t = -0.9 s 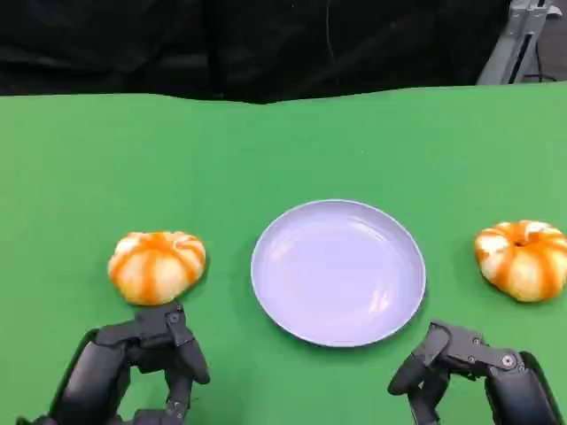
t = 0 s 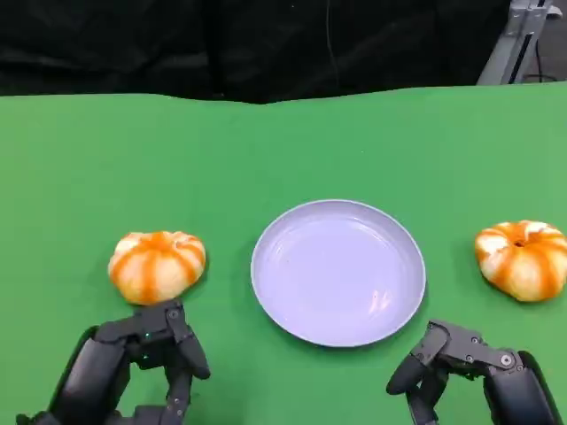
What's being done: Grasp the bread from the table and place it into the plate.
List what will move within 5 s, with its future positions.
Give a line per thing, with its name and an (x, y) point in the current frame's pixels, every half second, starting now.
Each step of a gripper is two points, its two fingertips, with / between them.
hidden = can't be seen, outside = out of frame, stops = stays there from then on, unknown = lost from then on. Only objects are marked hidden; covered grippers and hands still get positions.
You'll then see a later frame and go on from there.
orange striped bread bun: (157, 267) (157, 267) (157, 267) (157, 267) (155, 264) (172, 262) (182, 235) (196, 212) (234, 208) (300, 222) (334, 245)
left gripper: (178, 363)/(205, 376) (188, 351)/(203, 294) (192, 336)/(198, 230) (171, 313)/(180, 243) (158, 292)/(175, 245) (186, 297)/(197, 253) (197, 269)/(206, 224) (209, 245)/(219, 200) (242, 239)/(256, 195) (305, 253)/(322, 208) (333, 275)/(357, 233)
right gripper: (433, 376)/(389, 390) (431, 376)/(387, 390) (430, 375)/(386, 390) (430, 375)/(386, 390) (431, 377)/(388, 392) (429, 378)/(386, 393) (427, 376)/(384, 390) (425, 376)/(382, 389) (424, 377)/(380, 391) (423, 379)/(379, 394) (419, 386)/(374, 400)

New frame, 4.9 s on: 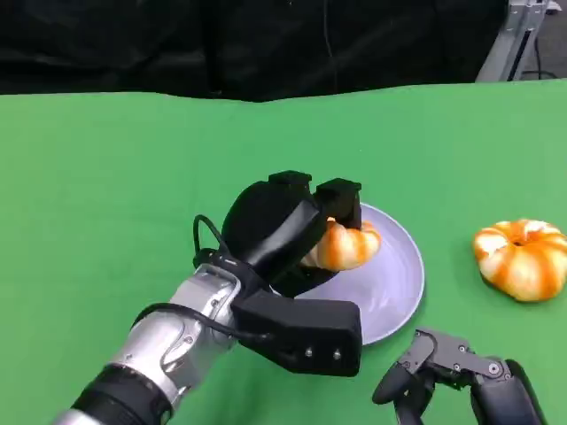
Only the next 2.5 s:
orange striped bread bun: (333, 239) (337, 267) (335, 285) (334, 299) stops
left gripper: (337, 270)/(354, 228) (321, 295)/(365, 249) (322, 288)/(363, 214) (313, 283)/(347, 183) (261, 296)/(274, 196) (211, 351)/(223, 313)

